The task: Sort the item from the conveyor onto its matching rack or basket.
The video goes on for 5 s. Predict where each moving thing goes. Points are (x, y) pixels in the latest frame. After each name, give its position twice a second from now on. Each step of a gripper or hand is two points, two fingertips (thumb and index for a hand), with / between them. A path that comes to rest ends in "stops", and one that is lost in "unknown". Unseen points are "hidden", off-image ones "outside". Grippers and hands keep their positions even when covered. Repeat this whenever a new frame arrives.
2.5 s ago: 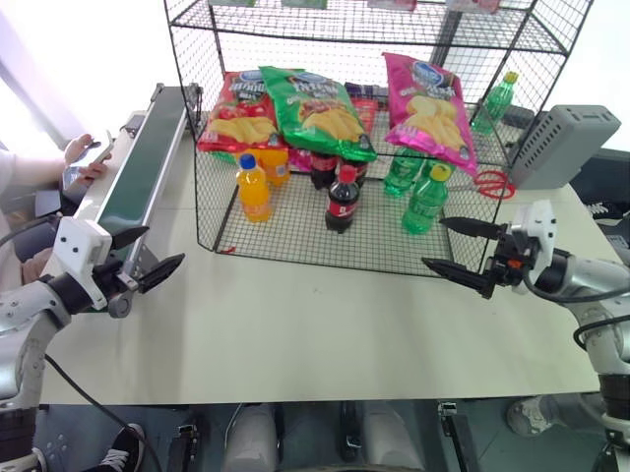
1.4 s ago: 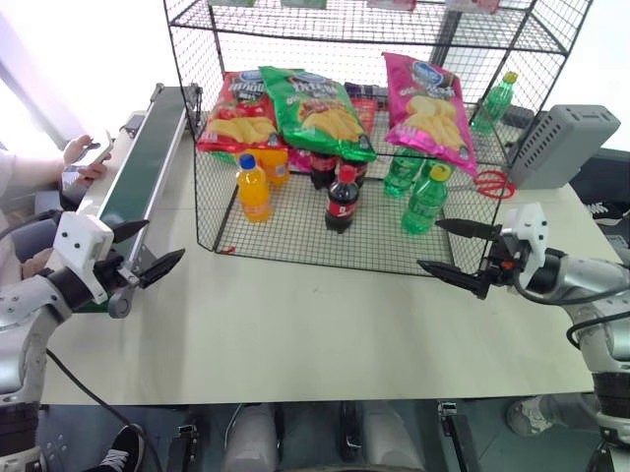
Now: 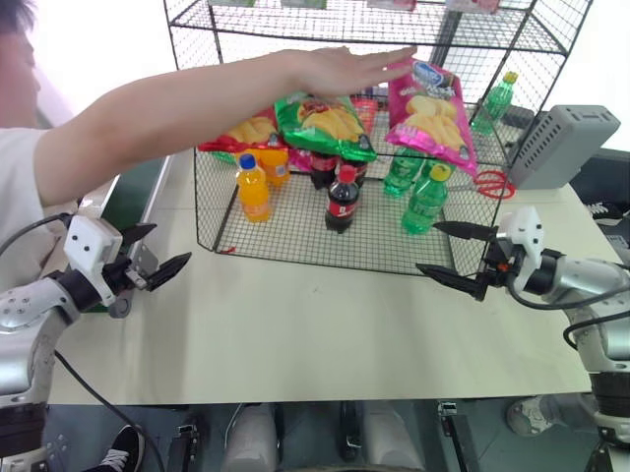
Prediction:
pink chip bag: (430, 111) (423, 120) (144, 141) (87, 96) (138, 41) (164, 93) (160, 110) (150, 131) (138, 155) (121, 184) (108, 215)
left gripper: (156, 224)/(192, 253) (159, 226)/(193, 255) (159, 227)/(194, 256) (162, 226)/(196, 256) (169, 232)/(199, 265) (169, 240)/(199, 272) (165, 243)/(196, 274) (125, 243)/(163, 278) (55, 278)/(98, 318) (26, 290)/(65, 327) (38, 288)/(73, 327)
right gripper: (431, 225)/(414, 265) (431, 225)/(414, 265) (429, 227)/(412, 267) (427, 224)/(411, 265) (422, 226)/(408, 266) (421, 225)/(406, 266) (416, 228)/(402, 269) (373, 237)/(364, 279) (327, 254)/(324, 300) (316, 246)/(312, 293) (321, 243)/(316, 289)
hand on the left: outside outside outside outside (93, 133)/(116, 152) outside (93, 137)/(116, 152) (89, 135)/(111, 154) (85, 135)/(106, 155) (80, 137)/(104, 156) (79, 137)/(103, 157)
hand on the right: (402, 71)/(416, 49) (407, 88)/(411, 75) (126, 61)/(143, 47) (64, 54)/(75, 47) (106, 20)/(113, 28) (175, 90)/(181, 103) (164, 107)/(165, 98) (59, 238)/(61, 245) (48, 250)/(47, 264) (43, 256)/(39, 267) (33, 266)/(30, 277)

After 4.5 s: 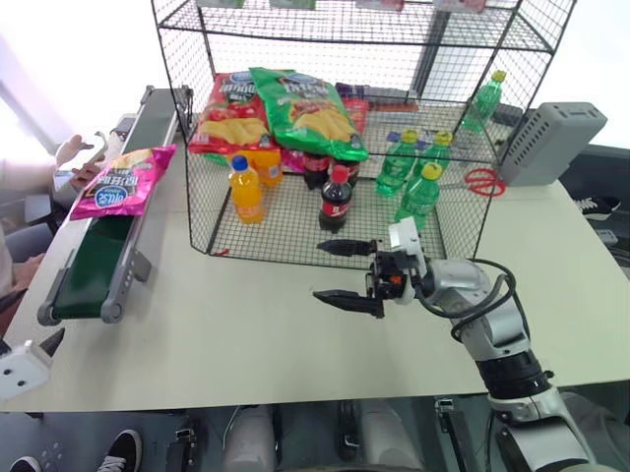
pink chip bag: (121, 184) (108, 215) (94, 254) (83, 293) (136, 293) (189, 293) (240, 288) (268, 277) (278, 264) (316, 225) (368, 177)
left gripper: (26, 290)/(65, 327) (38, 288)/(73, 327) (40, 285)/(75, 323) (61, 281)/(65, 293) (115, 290)/(124, 296) (169, 298)/(182, 300) (217, 298)/(233, 297) (241, 284)/(257, 285) (234, 267)/(256, 286) (231, 252)/(257, 280) (241, 238)/(265, 270)
right gripper: (316, 246)/(312, 293) (321, 243)/(316, 289) (322, 243)/(316, 289) (321, 243)/(315, 289) (329, 261)/(334, 304) (338, 278)/(352, 319) (337, 289)/(357, 327) (320, 285)/(329, 319) (318, 290)/(322, 307) (348, 252)/(350, 262) (393, 191)/(392, 201)
hand on the right: (43, 256)/(39, 267) (33, 266)/(30, 277) (29, 271)/(27, 282) (29, 269)/(27, 281) (30, 269)/(27, 281) (31, 268)/(28, 280) (34, 261)/(31, 273) (32, 242)/(36, 254) (47, 241)/(44, 256) (50, 244)/(45, 260) (47, 249)/(42, 263)

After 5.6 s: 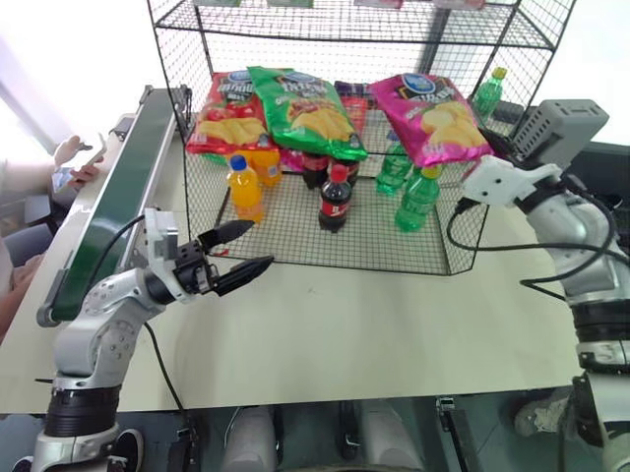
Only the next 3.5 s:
pink chip bag: (430, 118) (421, 113) (409, 114) (406, 110) (406, 106) stops
left gripper: (254, 222)/(275, 258) (258, 226)/(278, 260) (258, 229)/(279, 263) (258, 229)/(280, 264) (257, 229)/(280, 264) (243, 228)/(268, 262) (210, 226)/(240, 258) (190, 225)/(222, 256)
right gripper: (448, 118)/(442, 129) (450, 111)/(437, 134) (449, 111)/(423, 150) (442, 115)/(410, 160) (432, 125)/(417, 151) (430, 146)/(427, 157) (421, 207)/(415, 228) (415, 244)/(408, 271)
hand on the right: (43, 255)/(38, 267) (53, 243)/(46, 258) (43, 232)/(44, 250) (36, 228)/(40, 247) (54, 239)/(46, 255) (53, 238)/(46, 254) (47, 249)/(41, 263) (43, 256)/(37, 268)

